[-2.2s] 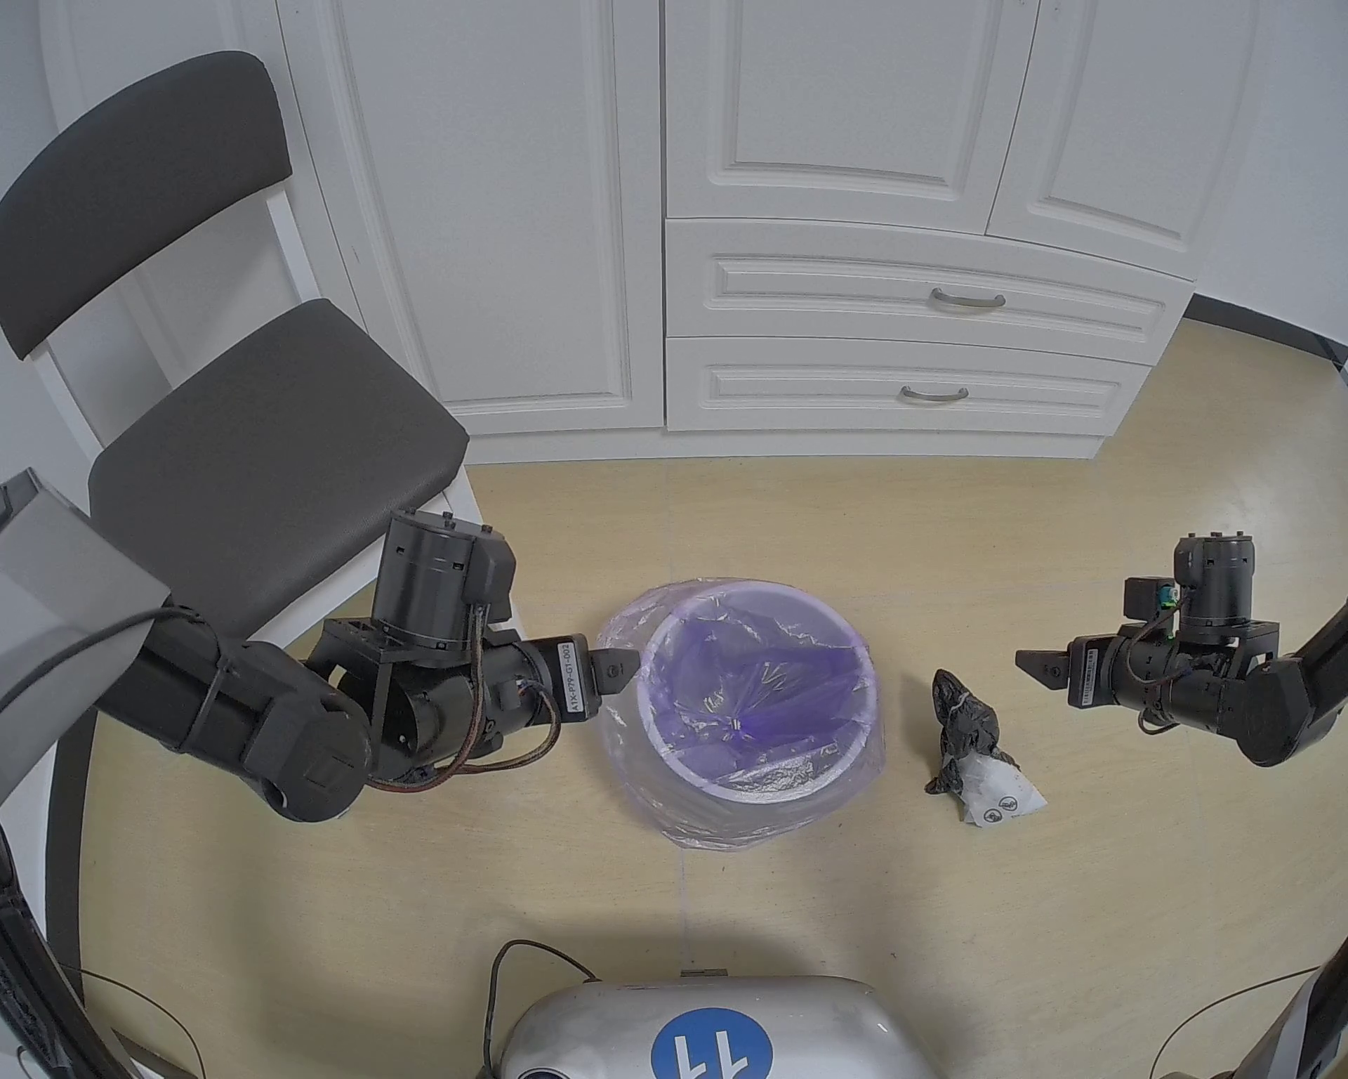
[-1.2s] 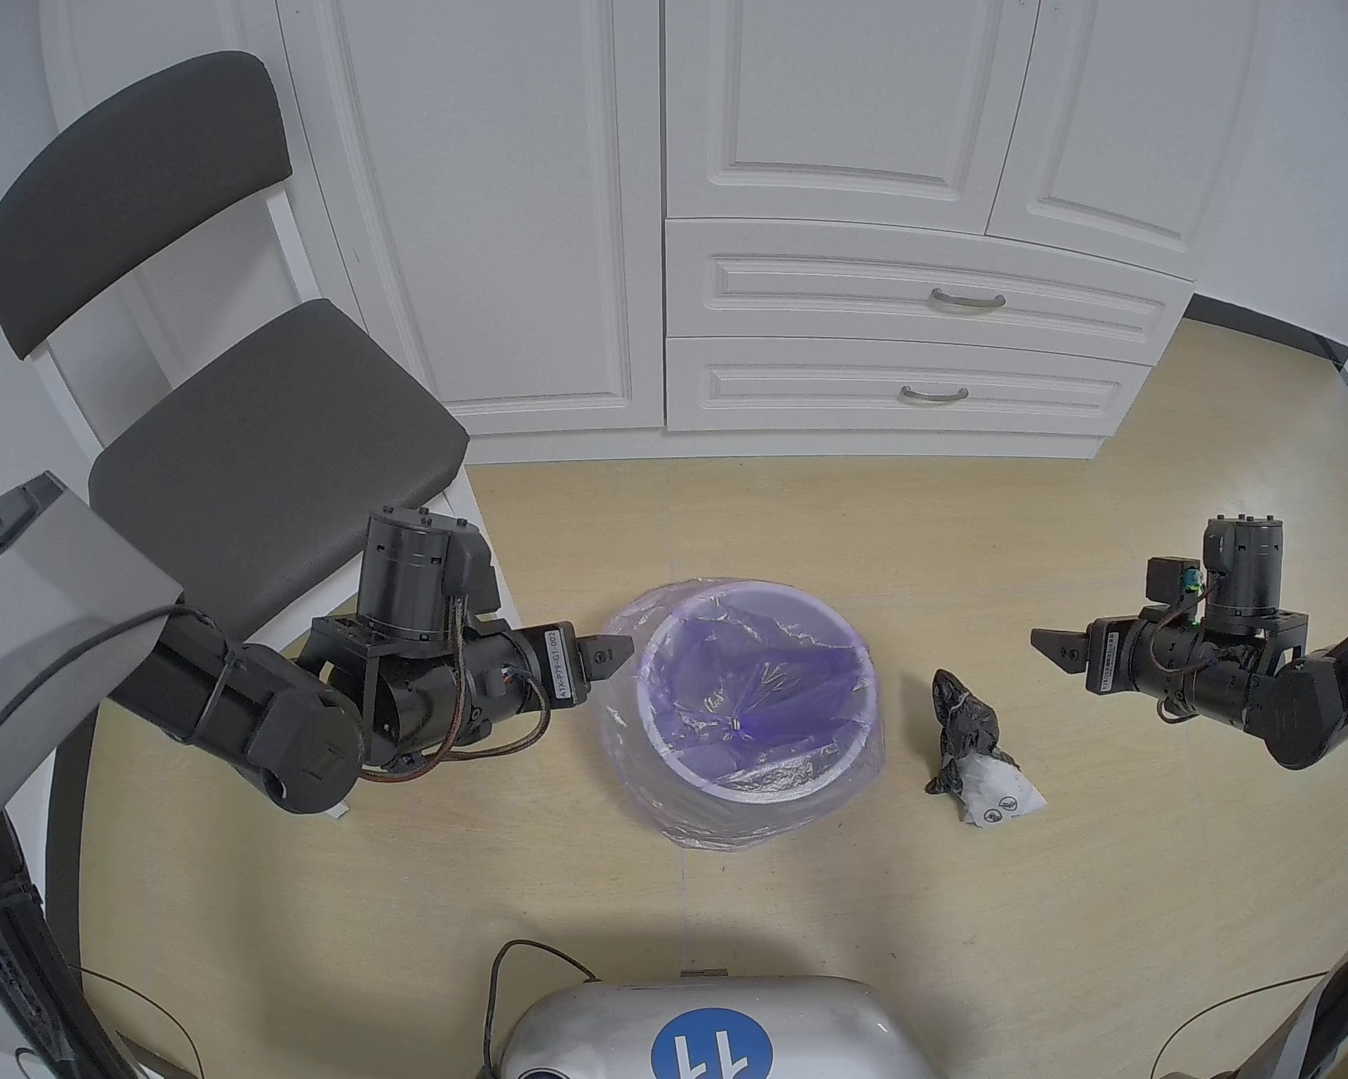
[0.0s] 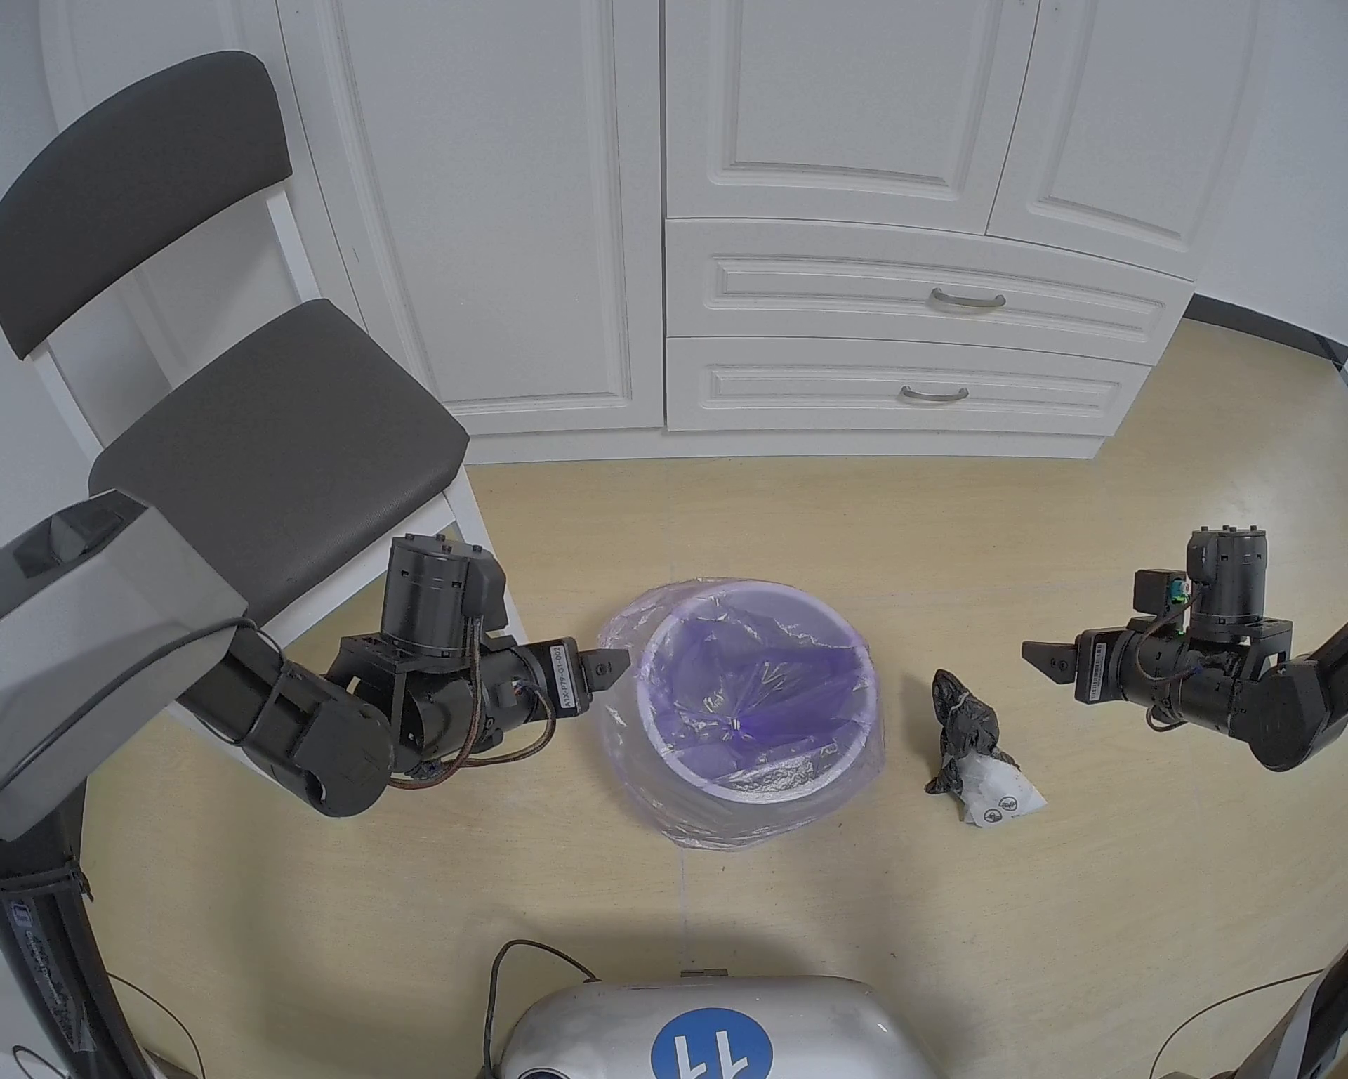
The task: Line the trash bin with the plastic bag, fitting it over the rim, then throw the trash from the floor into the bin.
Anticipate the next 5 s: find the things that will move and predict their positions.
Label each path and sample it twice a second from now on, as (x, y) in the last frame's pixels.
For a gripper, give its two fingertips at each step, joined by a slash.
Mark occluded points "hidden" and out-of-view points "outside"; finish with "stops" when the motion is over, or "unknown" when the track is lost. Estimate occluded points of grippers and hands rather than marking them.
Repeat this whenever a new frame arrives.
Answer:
robot's left gripper: (521, 678)/(622, 663) (522, 685)/(621, 670) (522, 691)/(619, 676) (530, 691)/(624, 673) (532, 687)/(617, 671) (536, 697)/(617, 690) (522, 712)/(602, 716) (515, 711)/(597, 712) (482, 702)/(570, 705) (447, 682)/(544, 688) (417, 661)/(524, 673)
robot's right gripper: (1029, 649)/(1108, 641) (1027, 652)/(1106, 644) (1026, 652)/(1106, 644) (1025, 656)/(1105, 649) (1016, 669)/(1094, 663) (1008, 680)/(1085, 675) (1004, 690)/(1079, 690) (1005, 690)/(1080, 692) (1018, 674)/(1093, 676) (1036, 660)/(1113, 661) (1060, 683)/(1139, 675)

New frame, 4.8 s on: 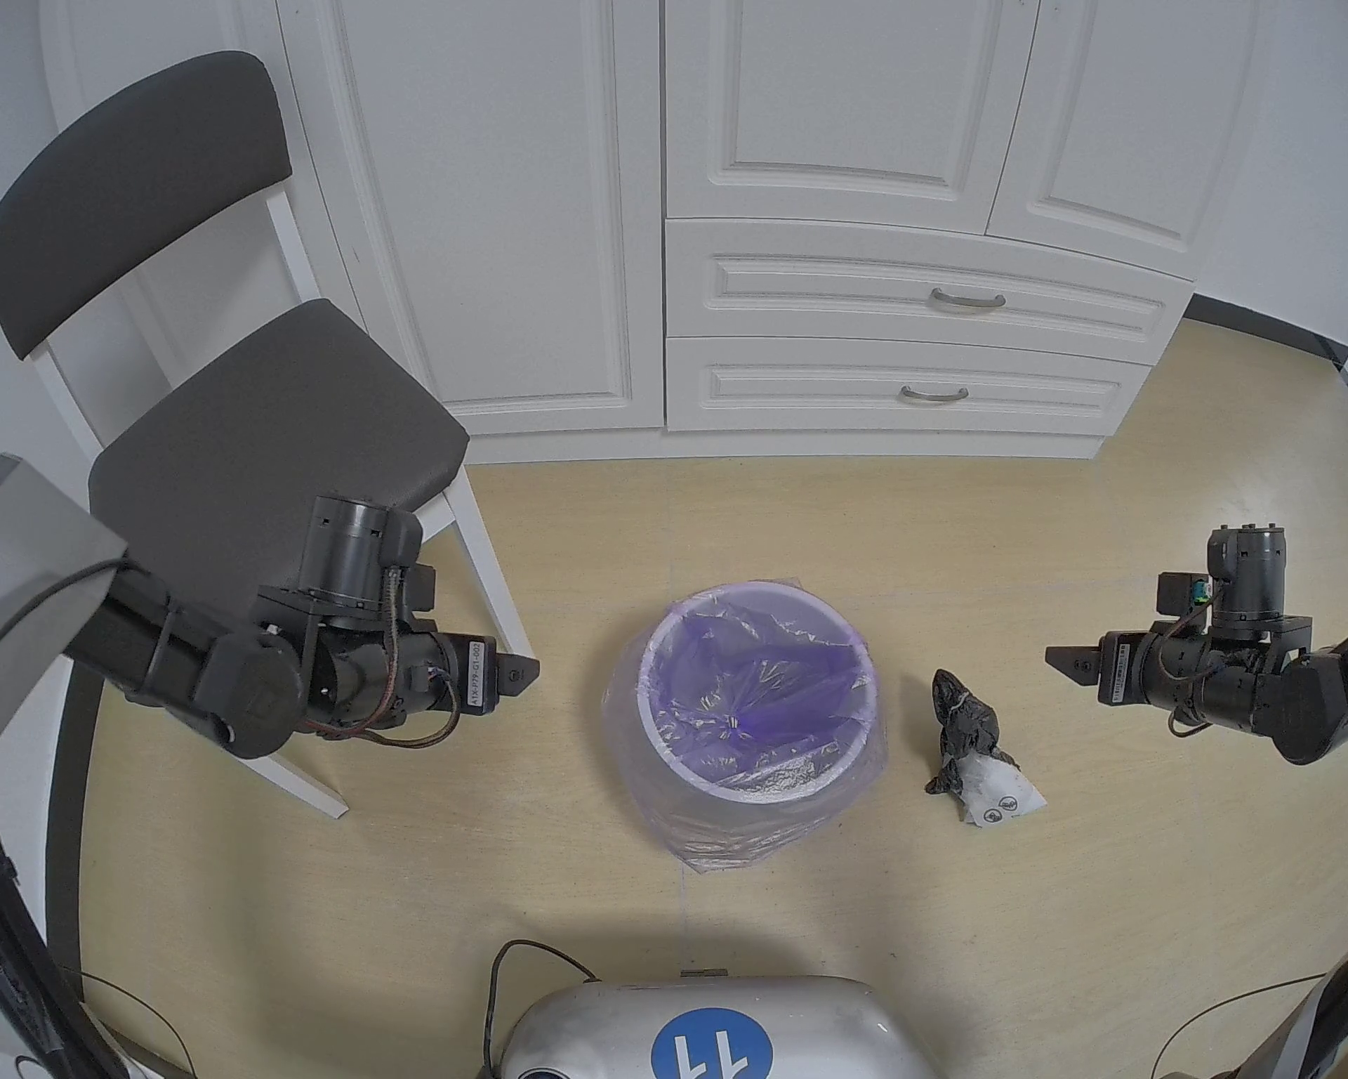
robot's left gripper: (428, 663)/(533, 674) (396, 684)/(504, 700) (392, 685)/(499, 707) (381, 672)/(489, 692) (378, 668)/(486, 689) (375, 663)/(483, 683) (378, 664)/(486, 686) (382, 673)/(490, 699) (393, 688)/(503, 719) (417, 690)/(529, 725) (419, 699)/(531, 738)
robot's right gripper: (1052, 655)/(1131, 652) (1074, 677)/(1154, 668) (1071, 681)/(1150, 671) (1059, 696)/(1138, 685) (1055, 703)/(1134, 692) (1057, 683)/(1135, 676) (1019, 637)/(1090, 637) (962, 691)/(1025, 688) (948, 746)/(1010, 741) (945, 752)/(1006, 747) (971, 759)/(983, 758)

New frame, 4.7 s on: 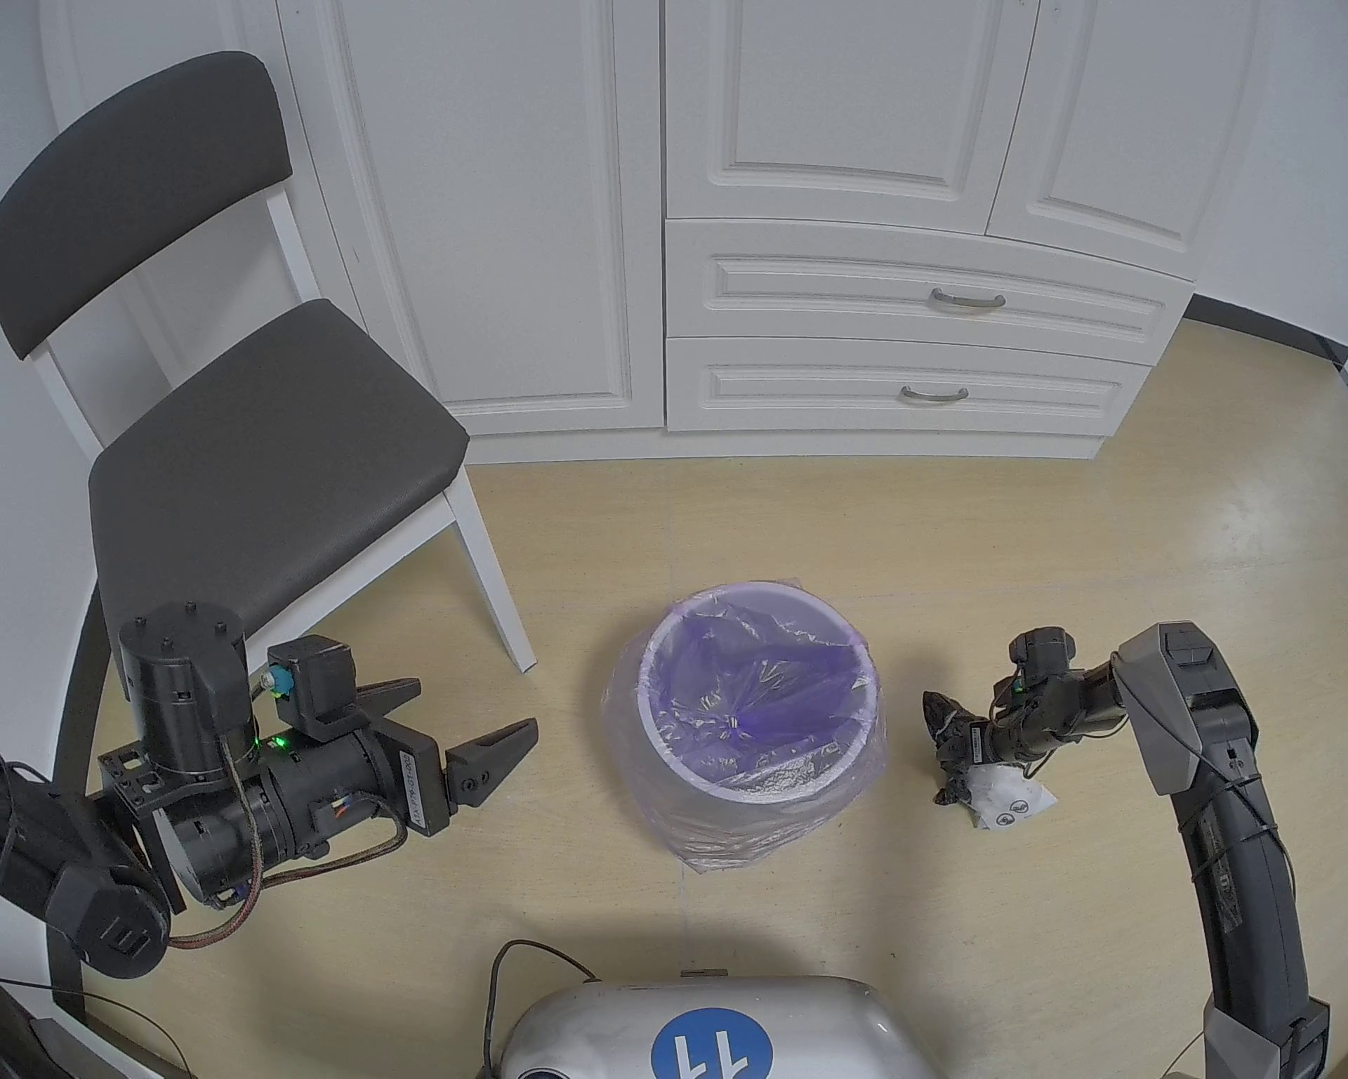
crumpled black and white trash: (981, 765) (979, 760) (976, 755) (976, 745) (977, 733) (977, 721) (991, 698) (1004, 676) (1017, 653) (1031, 636) (1049, 625)
robot's left gripper: (419, 694)/(531, 733) (418, 698)/(530, 738) (418, 697)/(529, 736) (408, 689)/(523, 728) (408, 687)/(525, 726) (410, 688)/(527, 728) (406, 683)/(523, 722) (381, 656)/(499, 697) (342, 632)/(460, 671) (321, 622)/(436, 655) (313, 617)/(427, 652)
robot's right gripper: (944, 757)/(1005, 751) (975, 758)/(980, 758) (974, 741)/(979, 740) (976, 714)/(981, 714) (978, 706)/(983, 706) (977, 703)/(982, 703) (972, 700)/(977, 701) (988, 678)/(993, 678) (1013, 635)/(1019, 634) (1026, 599)/(1032, 598) (1048, 601)/(1054, 600)

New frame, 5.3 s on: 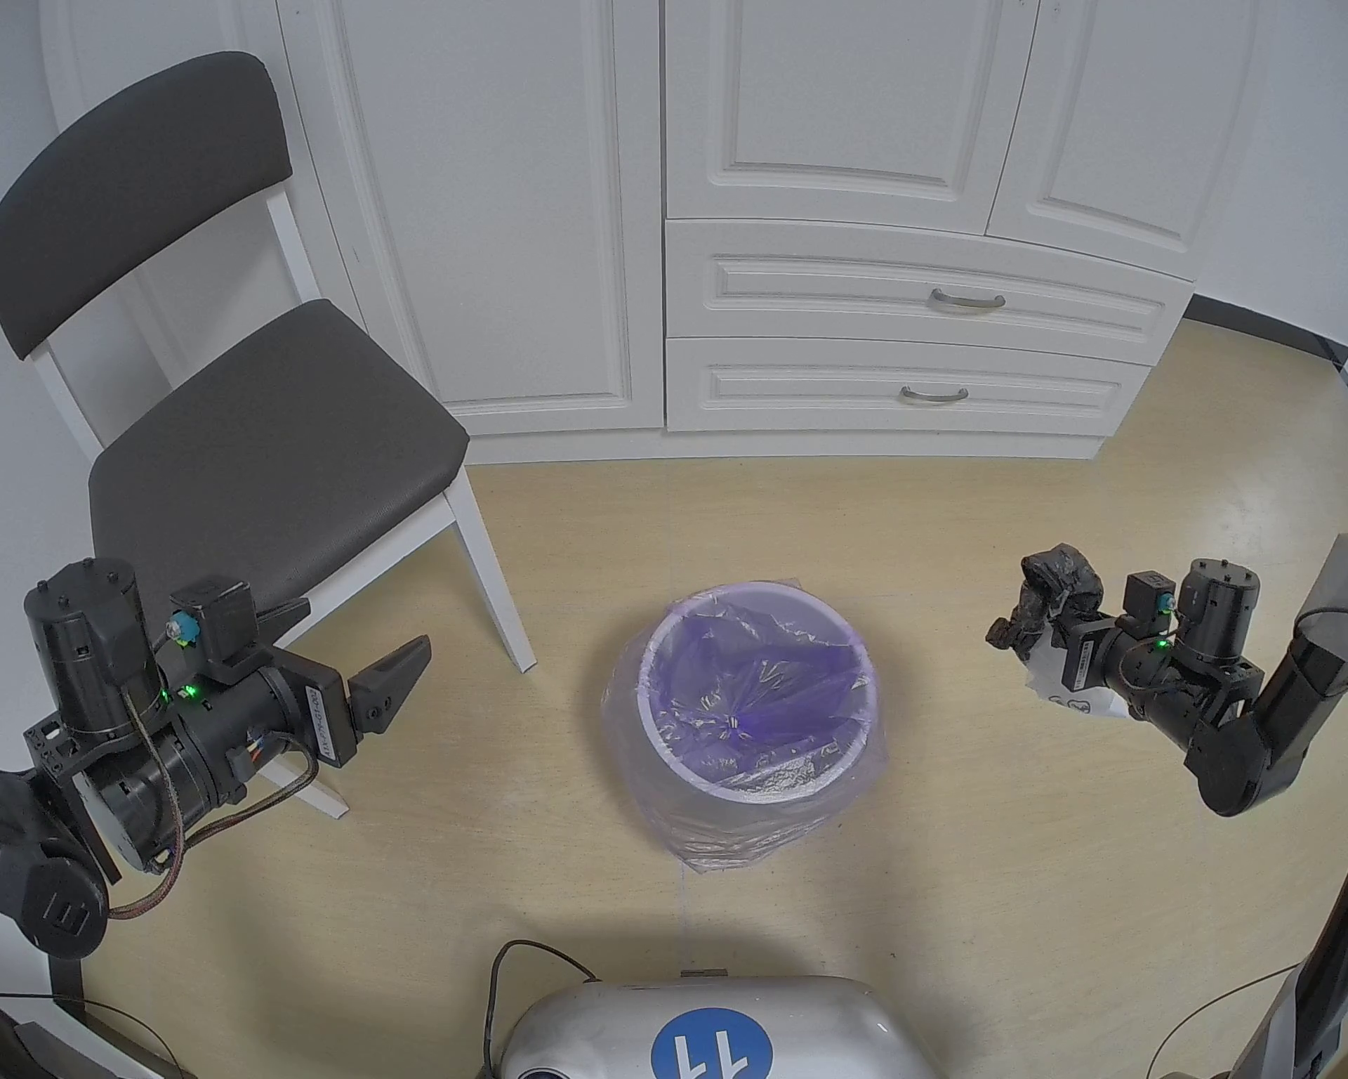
crumpled black and white trash: (1066, 632) (1040, 606) (995, 554) (933, 479) (895, 441) (850, 453) (820, 480) (798, 507) (778, 530) (770, 529) (745, 559)
robot's left gripper: (309, 614)/(424, 650) (304, 607)/(419, 643) (303, 606)/(418, 641) (305, 609)/(420, 644) (305, 607)/(420, 646) (300, 604)/(416, 642) (285, 596)/(401, 635) (262, 576)/(378, 611) (274, 590)/(389, 627) (269, 568)/(387, 603) (276, 583)/(392, 620)
robot's right gripper: (1063, 613)/(1069, 612) (1046, 594)/(1054, 593) (1009, 545)/(1017, 543) (930, 434)/(938, 434) (913, 402)/(921, 404) (863, 417)/(871, 419) (814, 462)/(823, 463) (800, 488)/(808, 489) (782, 511)/(790, 511) (780, 494)/(788, 495) (752, 531)/(760, 531)

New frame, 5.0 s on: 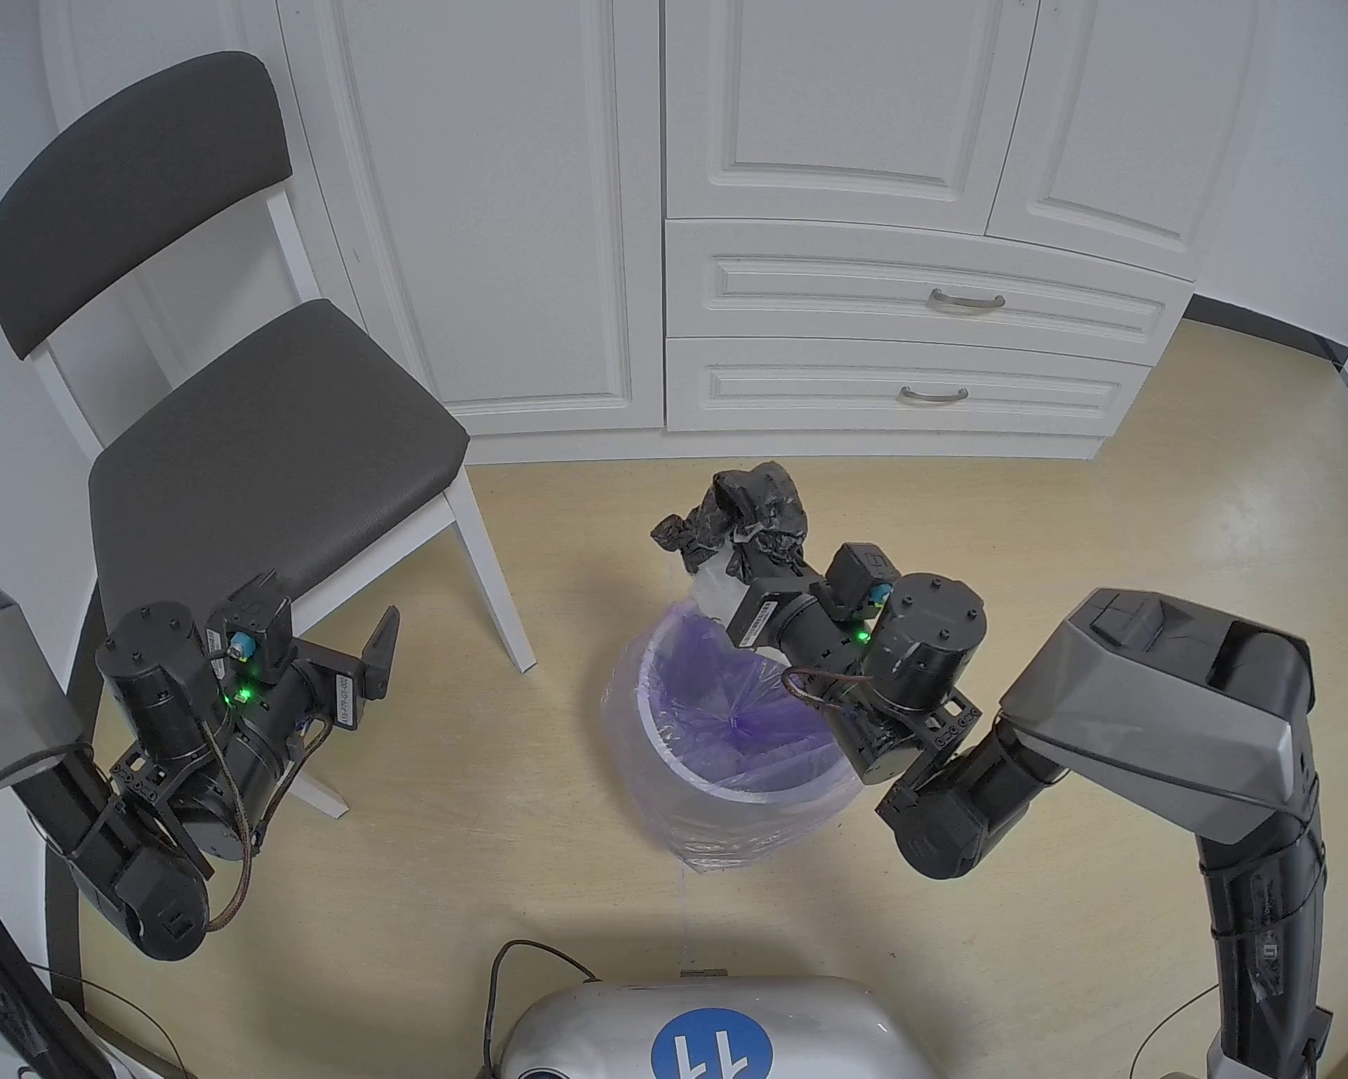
crumpled black and white trash: (744, 561) (755, 596) (760, 634) (769, 662) (767, 647) (758, 651) (757, 660) (756, 669) stops
robot's left gripper: (276, 583)/(392, 619) (276, 582)/(392, 619) (276, 580)/(392, 616) (276, 579)/(392, 615) (278, 581)/(394, 617) (280, 582)/(395, 619) (280, 581)/(395, 617) (280, 581)/(395, 618) (279, 580)/(395, 616) (275, 578)/(391, 614) (228, 541)/(350, 571)
robot's right gripper: (750, 535)/(758, 535) (762, 569)/(768, 569) (763, 616)/(770, 616) (771, 644)/(778, 644) (770, 628)/(777, 628) (764, 631)/(770, 632) (748, 641)/(781, 643) (723, 631)/(807, 635) (735, 592)/(823, 597) (795, 618)/(891, 604) (929, 613)/(1021, 585)

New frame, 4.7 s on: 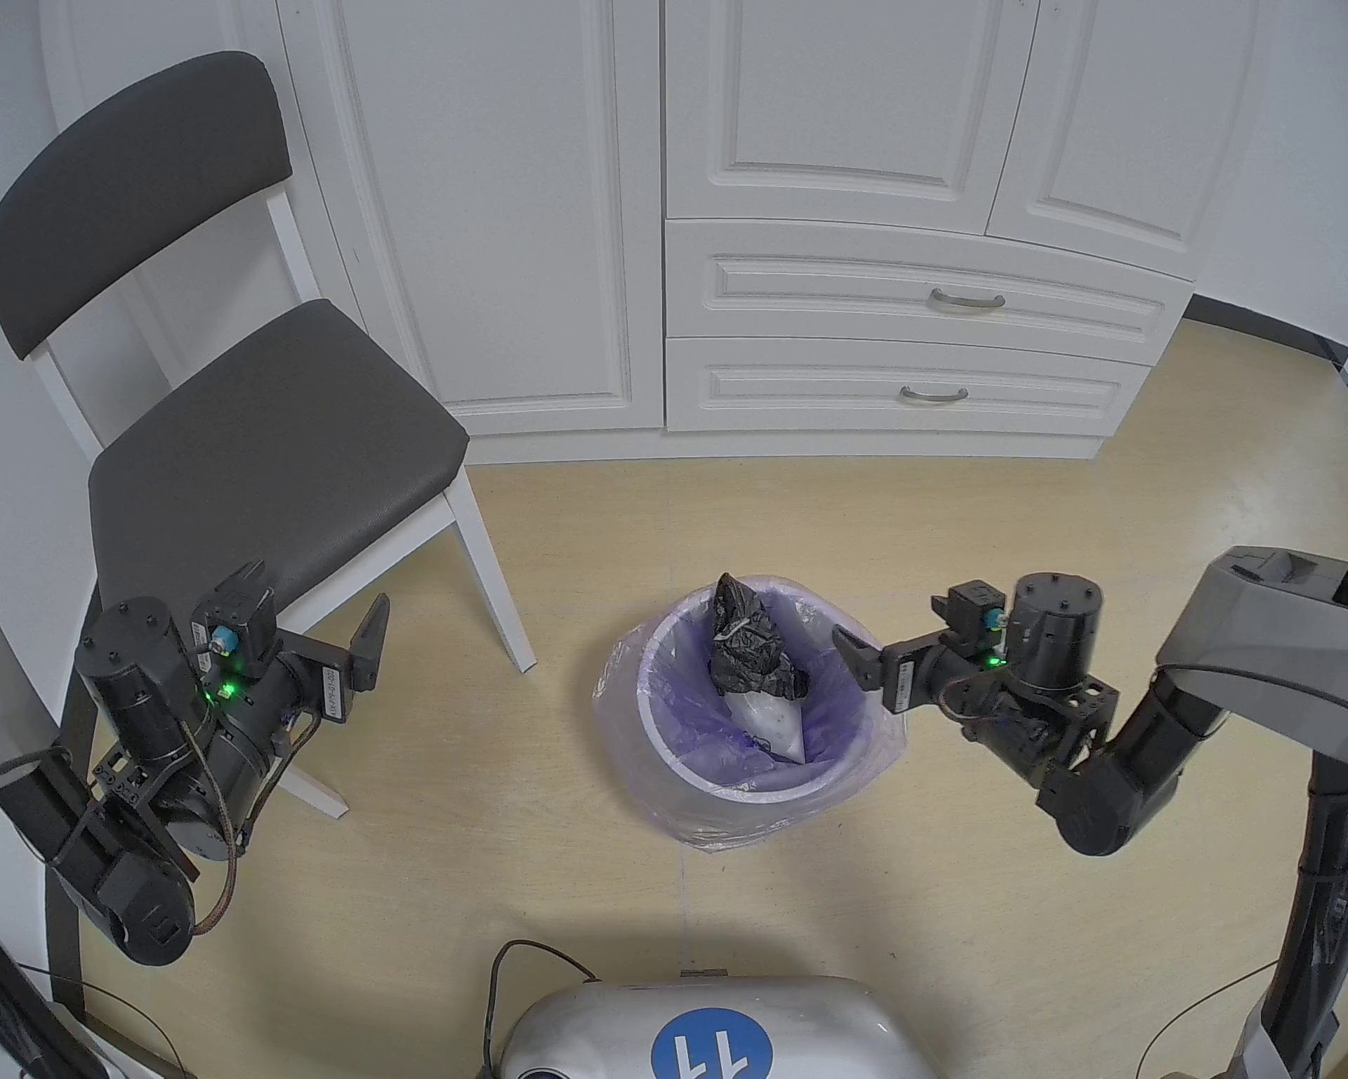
robot's left gripper: (264, 571)/(382, 607) (192, 510)/(317, 534) (132, 489)/(255, 515) outside/(92, 424) outside outside outside outside outside/(82, 901) (29, 894)/(120, 927) (59, 906)/(158, 958)
robot's right gripper: (842, 631)/(935, 603) (980, 602)/(1073, 577) (1069, 530)/(1159, 520) (1223, 444)/(1295, 456) outside outside outside outside outside (1267, 906)/(1342, 850) (1243, 937)/(1319, 861)

